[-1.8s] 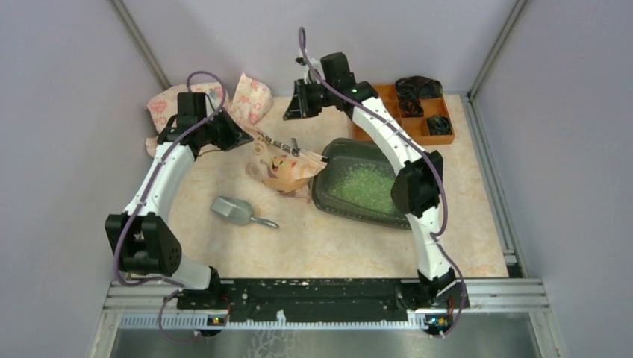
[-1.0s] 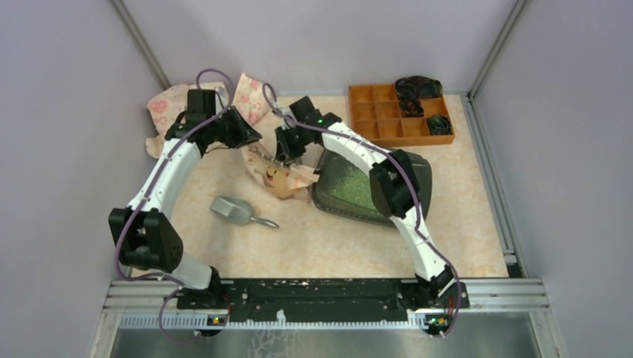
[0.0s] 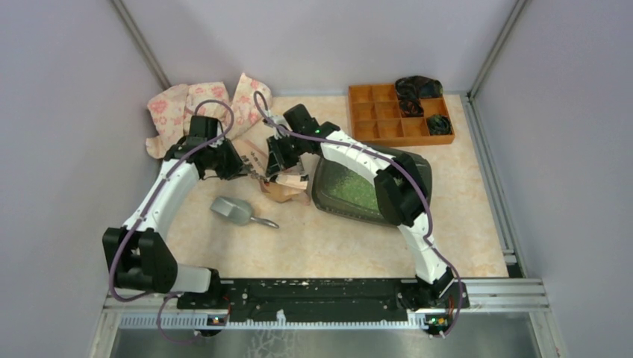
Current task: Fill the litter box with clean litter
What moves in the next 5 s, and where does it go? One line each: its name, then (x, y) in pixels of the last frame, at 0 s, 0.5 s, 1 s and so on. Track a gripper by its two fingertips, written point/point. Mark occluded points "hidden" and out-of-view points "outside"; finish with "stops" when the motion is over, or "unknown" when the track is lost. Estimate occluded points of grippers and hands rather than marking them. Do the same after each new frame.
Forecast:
robot's left gripper: (248, 173)/(250, 171) (247, 178)/(249, 177) (246, 178)/(248, 177) (245, 178)/(247, 176) (244, 177)/(246, 176) (243, 176)/(245, 175) (242, 176)/(244, 174) (236, 162)/(239, 160) (232, 152)/(236, 149) (224, 152)/(232, 147) (217, 160)/(226, 153)
robot's right gripper: (266, 176)/(268, 175) (266, 172)/(274, 170) (263, 153)/(270, 151) (261, 156)/(267, 156) (259, 162)/(266, 162) (260, 164)/(267, 163) (260, 174)/(262, 174) (259, 162)/(259, 162) (261, 144)/(262, 143) (260, 140)/(261, 140) (256, 135)/(257, 135)

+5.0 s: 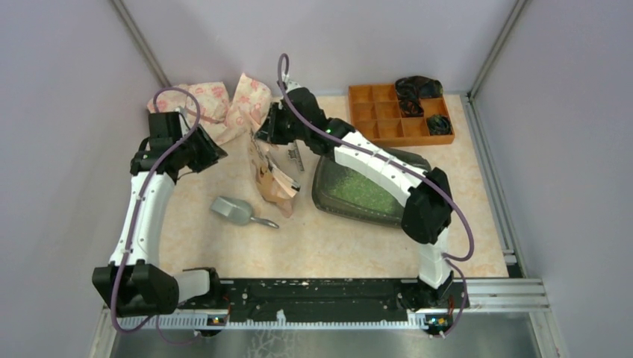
pink litter bag: (273, 170) (267, 160) (269, 162) (280, 161) (290, 158) (278, 159) (282, 167) (285, 168) stops
robot's left gripper: (217, 160)/(226, 153) (214, 158)/(223, 151) (207, 149)/(216, 141) (204, 148)/(213, 141) (206, 149)/(216, 140) (210, 149)/(220, 141) stops
robot's right gripper: (256, 135)/(257, 135) (254, 123)/(256, 123) (255, 118)/(256, 118) (273, 119)/(275, 119) (278, 117)/(279, 118) (281, 125)/(282, 126) (276, 118)/(288, 123) (289, 155)/(302, 156) (289, 165)/(301, 165) (295, 168)/(305, 167) (292, 171)/(301, 170)

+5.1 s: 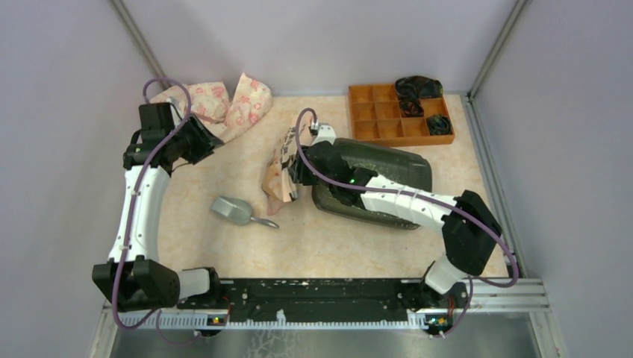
pink litter bag: (287, 165) (286, 168) (285, 170) (287, 172) (281, 170) (278, 172) (277, 174) (274, 175) (268, 171) (264, 173) (263, 165)
robot's left gripper: (213, 150)/(222, 142) (213, 150)/(223, 143) (214, 151)/(224, 143) (236, 160)/(246, 153) (254, 169)/(265, 161) (261, 175)/(272, 167) (267, 177)/(277, 170) (264, 176)/(264, 176) (250, 157)/(250, 157) (231, 169)/(231, 169) (238, 161)/(238, 161)
robot's right gripper: (290, 170)/(299, 169) (281, 161)/(289, 160) (290, 148)/(291, 148) (302, 156)/(302, 156) (288, 158)/(288, 158) (284, 161)/(285, 161) (280, 162)/(281, 162) (284, 162)/(284, 162) (286, 158)/(286, 158) (280, 164)/(289, 160) (276, 96)/(294, 96)

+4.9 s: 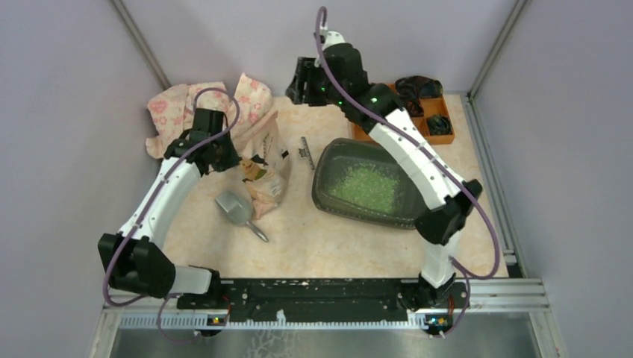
pink litter bag: (263, 165) (263, 164) (264, 162) (264, 161) (263, 160) (262, 159) (265, 160) (269, 160) (273, 161) (275, 166) (278, 165)
robot's left gripper: (237, 162)/(237, 162) (239, 153)/(239, 153) (239, 149)/(239, 149) (238, 147)/(238, 147) (241, 147)/(241, 147) (241, 148)/(241, 148) (244, 142)/(244, 142) (254, 139)/(254, 139) (249, 140)/(255, 137) (223, 115)/(238, 108) (189, 156)/(214, 137)
robot's right gripper: (287, 93)/(303, 93) (269, 120)/(289, 122) (275, 122)/(285, 123) (273, 118)/(285, 121) (270, 115)/(282, 119) (276, 119)/(277, 119) (284, 111)/(285, 111) (303, 130)/(303, 130) (310, 134)/(316, 134) (284, 175)/(293, 169) (258, 215)/(266, 205)

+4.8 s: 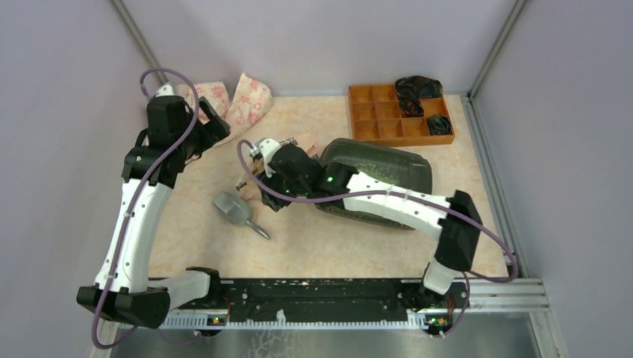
grey metal scoop: (236, 212) (236, 212) (236, 212) (235, 213) (233, 214) (237, 215) (232, 176) (258, 122) (280, 105) stops
robot's left gripper: (200, 142)/(226, 125) (176, 160)/(200, 138) (178, 162)/(202, 140) (180, 162)/(204, 140) (183, 164)/(207, 143) (184, 161)/(207, 140) (180, 143)/(205, 125) (212, 141)/(235, 129) (258, 150)/(286, 149) (256, 145)/(285, 144) (262, 147)/(291, 144)
robot's right gripper: (264, 201)/(272, 192) (243, 208)/(253, 199) (240, 207)/(249, 200) (239, 206)/(246, 200) (239, 207)/(244, 203) (249, 209)/(249, 209) (240, 169)/(241, 169) (277, 114)/(278, 113) (302, 97)/(303, 97) (304, 111)/(304, 111) (300, 112)/(301, 112)

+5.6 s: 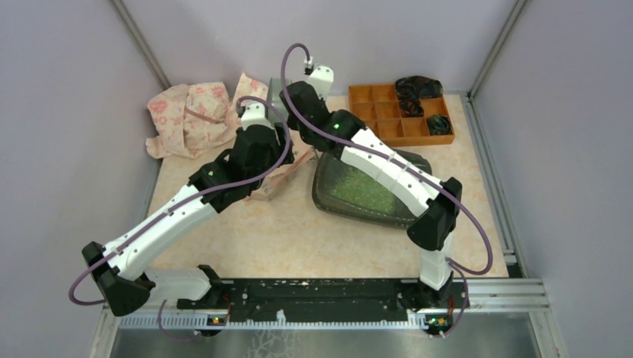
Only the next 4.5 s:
grey metal scoop: (281, 107) (278, 107) (274, 105) (259, 113) (239, 122) (208, 135) (183, 143) stops
robot's left gripper: (269, 145)/(290, 142) (278, 142)/(280, 142) (272, 139)/(274, 139) (262, 133)/(266, 133) (232, 154)/(237, 153) (201, 169)/(205, 167) (186, 174)/(190, 171) stops
robot's right gripper: (296, 112)/(296, 113) (292, 113)/(293, 113) (285, 109)/(293, 111) (299, 100)/(315, 101) (299, 135)/(311, 130) (263, 157)/(264, 156) (241, 170)/(242, 169) (248, 168)/(248, 167) stops

